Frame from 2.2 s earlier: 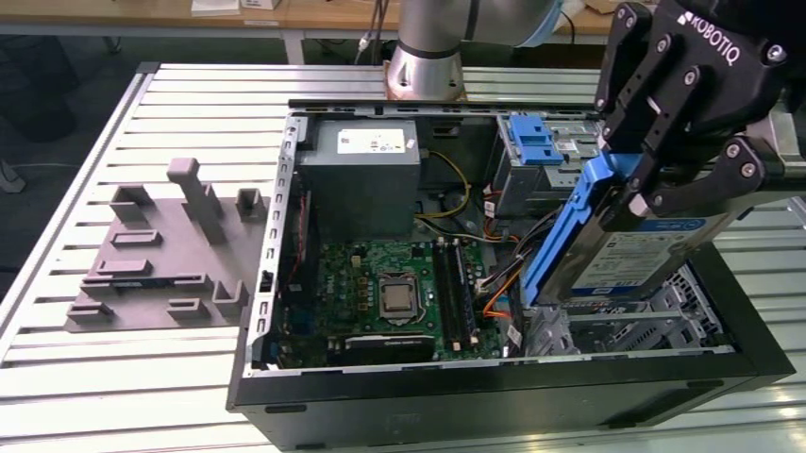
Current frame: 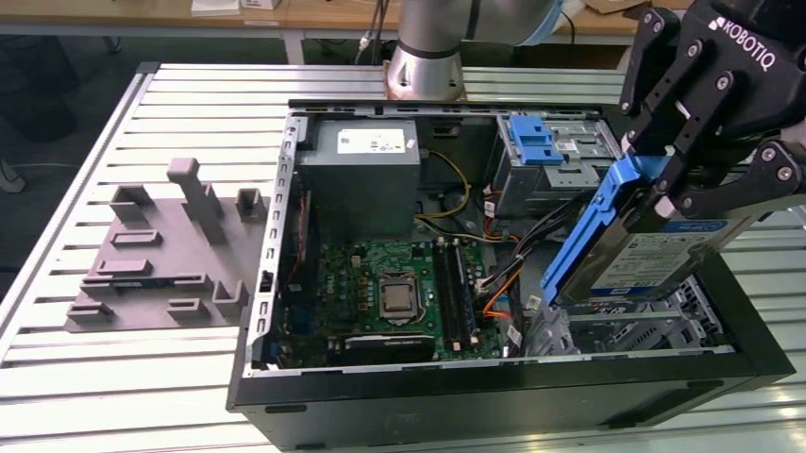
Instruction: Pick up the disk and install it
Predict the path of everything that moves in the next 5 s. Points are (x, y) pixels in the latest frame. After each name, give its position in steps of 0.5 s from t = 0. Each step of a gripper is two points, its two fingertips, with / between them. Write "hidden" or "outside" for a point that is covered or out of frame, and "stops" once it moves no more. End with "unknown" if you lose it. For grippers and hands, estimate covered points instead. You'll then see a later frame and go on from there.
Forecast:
hard disk in blue caddy: (656, 235) (665, 236) (669, 240) (671, 243) stops
black Robotiq gripper: (632, 226)/(626, 204) (642, 227)/(636, 205) (648, 231)/(641, 208) (650, 235)/(644, 213) stops

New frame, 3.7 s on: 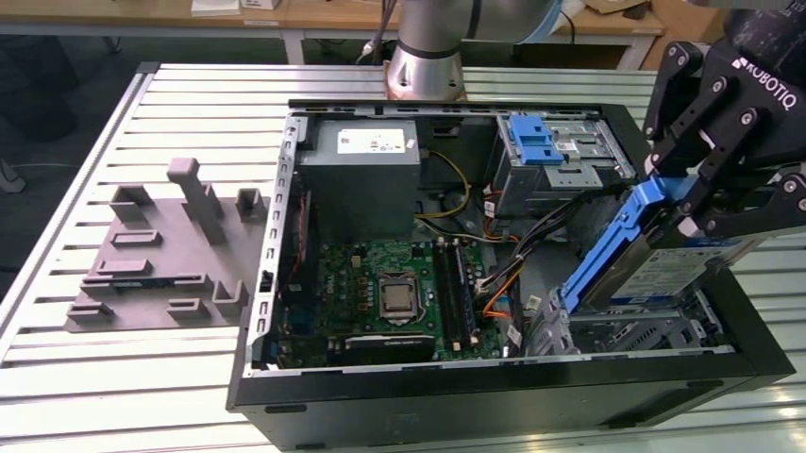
hard disk in blue caddy: (674, 250) (673, 249) (672, 248) (670, 249) (667, 251) (665, 253) (662, 255) (637, 283) (611, 311) (596, 327) (596, 327)
black Robotiq gripper: (654, 243)/(647, 220) (652, 242)/(646, 219) (650, 241)/(644, 218) (649, 242)/(642, 219) (647, 244)/(641, 222) (645, 247)/(639, 224) (644, 249)/(637, 226) (641, 254)/(630, 220) (638, 259)/(623, 213) (634, 261)/(618, 214) (628, 258)/(615, 225)

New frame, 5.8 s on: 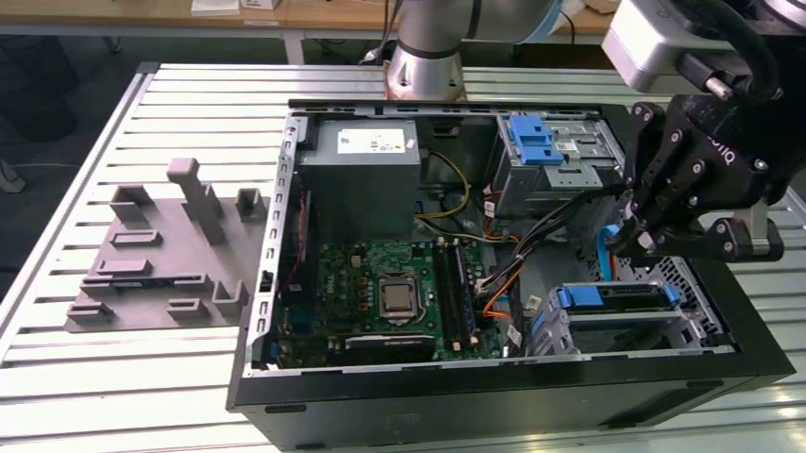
black Robotiq gripper: (618, 253)/(612, 244) (616, 257)/(610, 249) (613, 261)/(608, 253) (611, 266)/(606, 258) (611, 268)/(606, 260) (614, 268)/(609, 260) (617, 268)/(612, 260) (623, 268)/(618, 260) (634, 266)/(628, 259) (641, 265)/(635, 257) (641, 265)/(634, 256)

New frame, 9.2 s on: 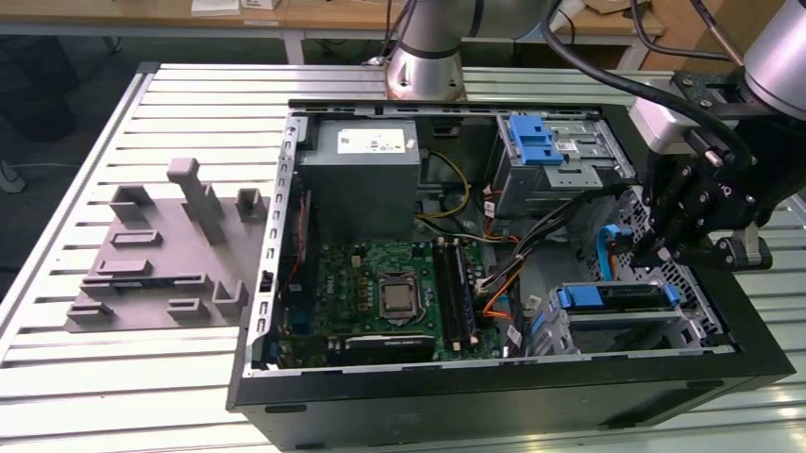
black Robotiq gripper: (636, 264)/(631, 255) (637, 266)/(632, 258) (638, 268)/(633, 260) (639, 271)/(633, 263) (638, 275)/(633, 268) (637, 280)/(632, 272) (637, 283)/(632, 276) stops

